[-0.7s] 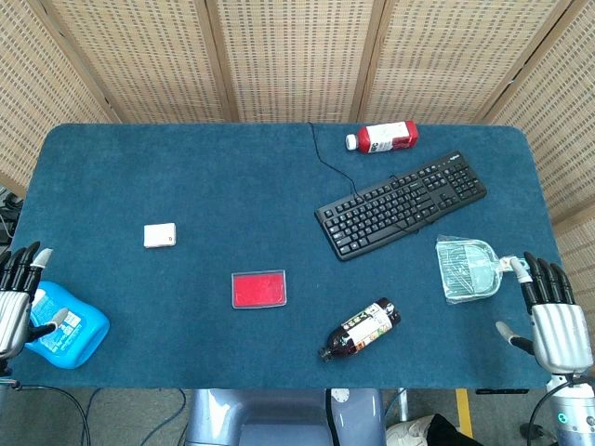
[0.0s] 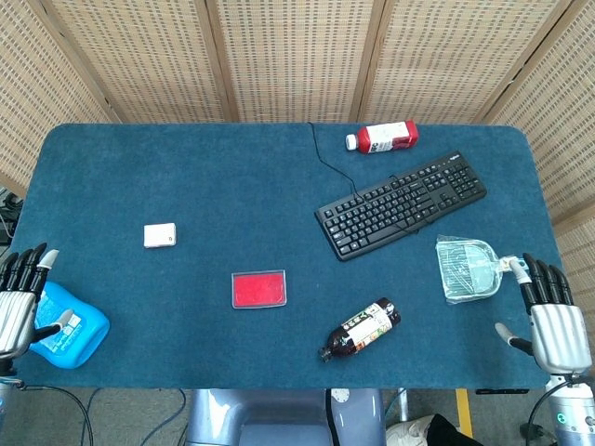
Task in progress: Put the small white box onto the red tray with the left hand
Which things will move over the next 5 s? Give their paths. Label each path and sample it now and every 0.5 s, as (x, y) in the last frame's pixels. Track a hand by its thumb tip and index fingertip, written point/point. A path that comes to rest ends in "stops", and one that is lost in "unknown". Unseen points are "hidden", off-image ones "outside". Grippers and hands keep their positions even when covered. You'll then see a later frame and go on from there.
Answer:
small white box: (160, 235) (160, 235) (160, 235) (160, 235) (160, 238) (166, 237) (197, 248) (239, 274) (258, 290) (258, 290) (262, 288)
left robot hand: (71, 311)/(57, 251) (79, 293)/(68, 234) (106, 253)/(107, 209) (135, 242)/(139, 206) (148, 250)/(155, 217) (159, 253)/(167, 223) (190, 261)/(198, 233) (230, 287)/(240, 259) (250, 303)/(260, 274) (250, 303)/(260, 274) (251, 304)/(265, 267)
right robot hand: (496, 324)/(512, 261) (494, 326)/(507, 263) (495, 322)/(507, 259) (497, 318)/(510, 254) (498, 317)/(511, 254) (498, 317)/(512, 254) (499, 318)/(514, 254) (502, 319)/(518, 255) (504, 319)/(522, 255) stops

